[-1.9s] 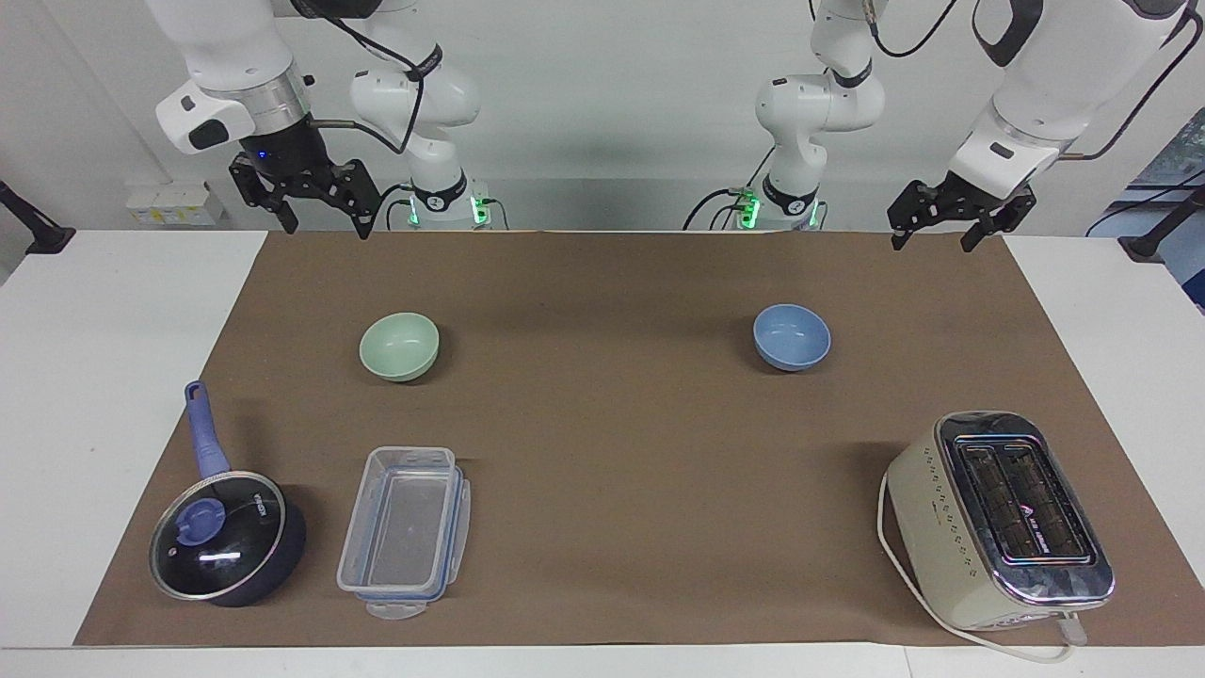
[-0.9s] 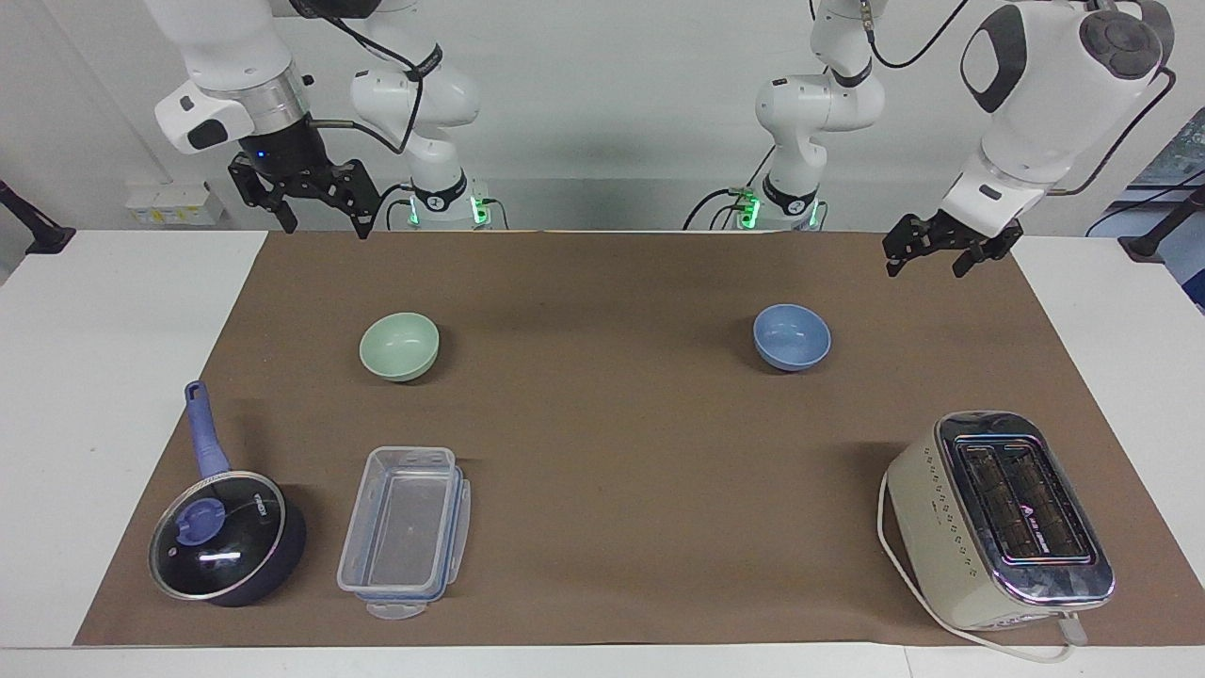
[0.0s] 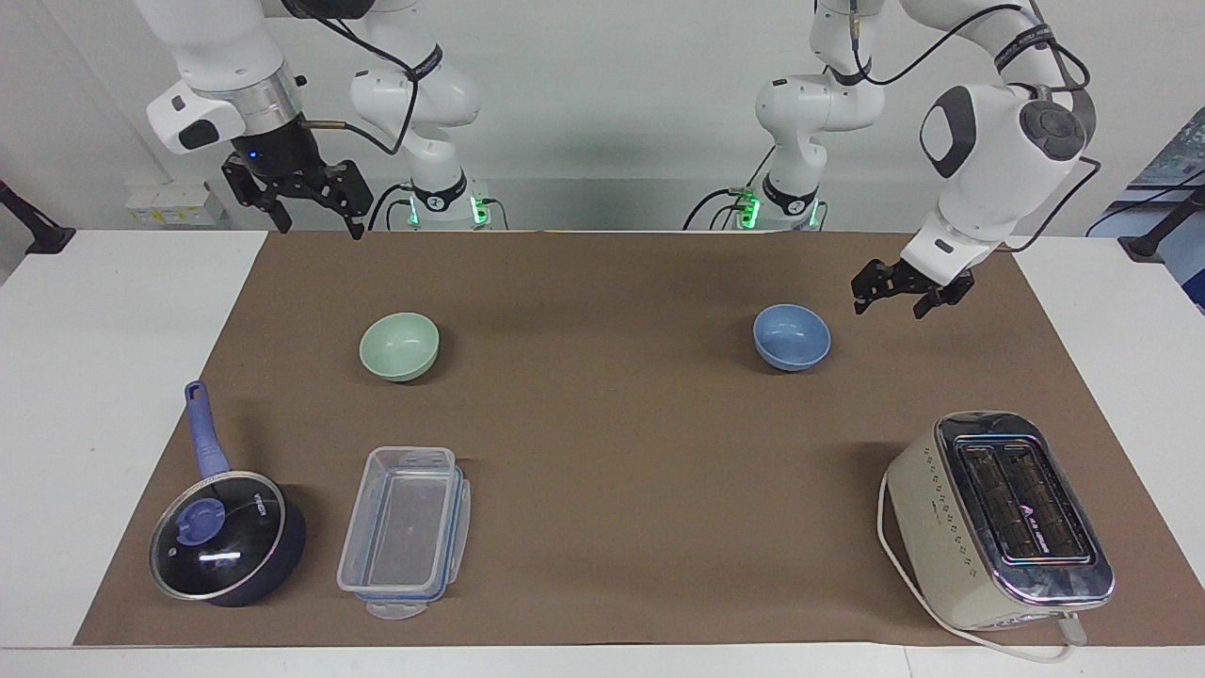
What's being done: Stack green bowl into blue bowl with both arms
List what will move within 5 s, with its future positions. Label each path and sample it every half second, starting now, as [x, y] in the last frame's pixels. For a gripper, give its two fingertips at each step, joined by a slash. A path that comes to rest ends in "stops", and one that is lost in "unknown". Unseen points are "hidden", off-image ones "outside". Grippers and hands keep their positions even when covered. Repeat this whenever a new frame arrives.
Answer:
blue bowl: [791, 337] [791, 337] [791, 337] [792, 339] [753, 322] [666, 298] [615, 301] [581, 305] [585, 309] stops
robot's left gripper: [846, 326]/[898, 328] [816, 345]/[863, 347] [817, 352]/[830, 352] [828, 344]/[830, 345] [781, 325]/[783, 326] [697, 313]/[700, 313] [630, 316]/[633, 316] [609, 328]/[625, 329] [661, 327]/[708, 326] [799, 351]/[850, 351] [882, 306]/[944, 307]
robot's right gripper: [283, 227]/[351, 234] [285, 229]/[352, 235] [279, 231]/[347, 238] [278, 231]/[346, 239] [278, 231]/[346, 239] [278, 231]/[346, 239] [277, 232]/[346, 238] [276, 233]/[345, 238] [277, 239]/[346, 245] [278, 264]/[344, 268] [306, 294]/[363, 298]

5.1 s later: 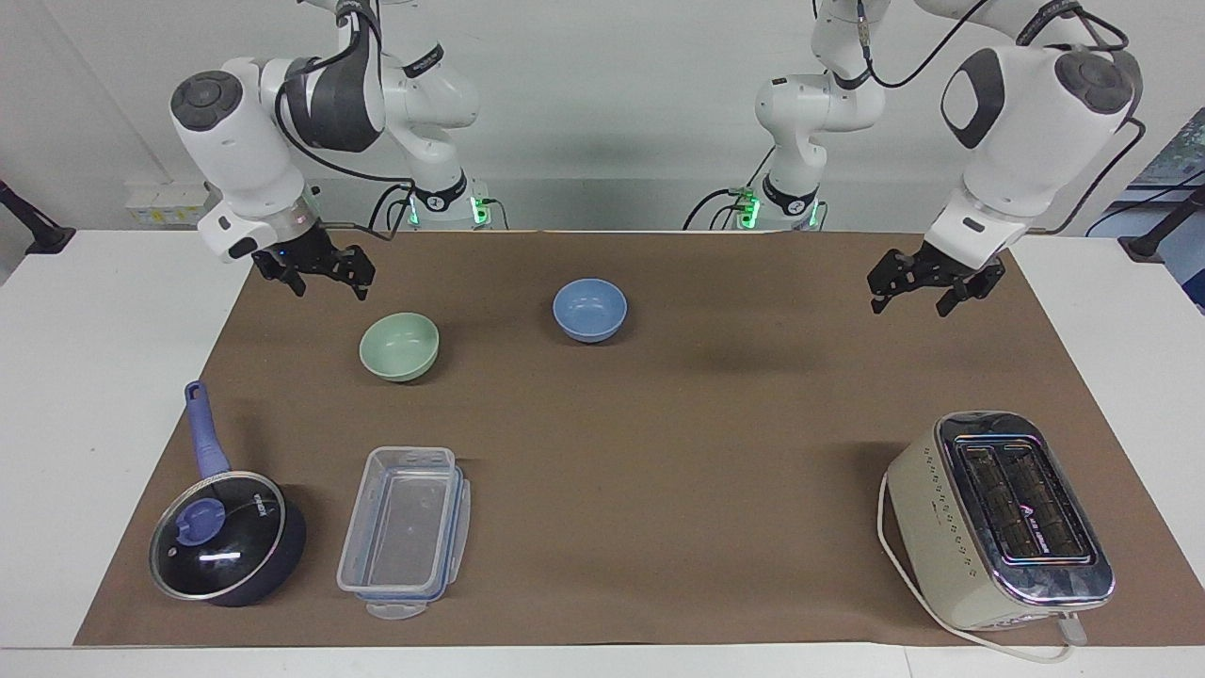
green bowl: [399, 347] [399, 347] [399, 347] [400, 343] [403, 334] [445, 309] [546, 274] [579, 276] [586, 285] [589, 292] [589, 301]
robot's right gripper: [310, 298]/[365, 302] [338, 329]/[387, 332] [343, 333]/[390, 336] [356, 338]/[380, 339] [365, 338]/[368, 338] [397, 306]/[400, 306] [517, 276]/[520, 275] [539, 281]/[541, 280] [549, 289]/[552, 289] [551, 298]/[554, 298] [551, 304]/[556, 303]

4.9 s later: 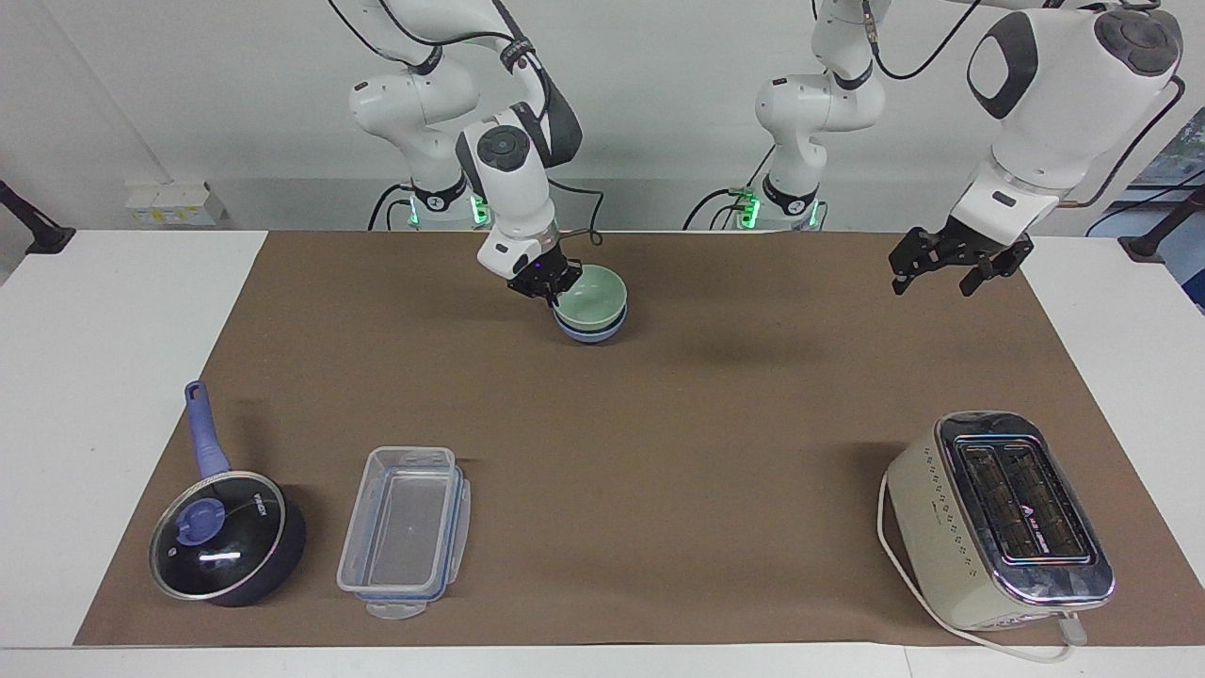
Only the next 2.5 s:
robot's right gripper: [552, 304]/[555, 303] [539, 304]/[574, 298] [451, 285]/[506, 280] [327, 260]/[392, 264] [279, 245]/[350, 254] [286, 237]/[355, 246]

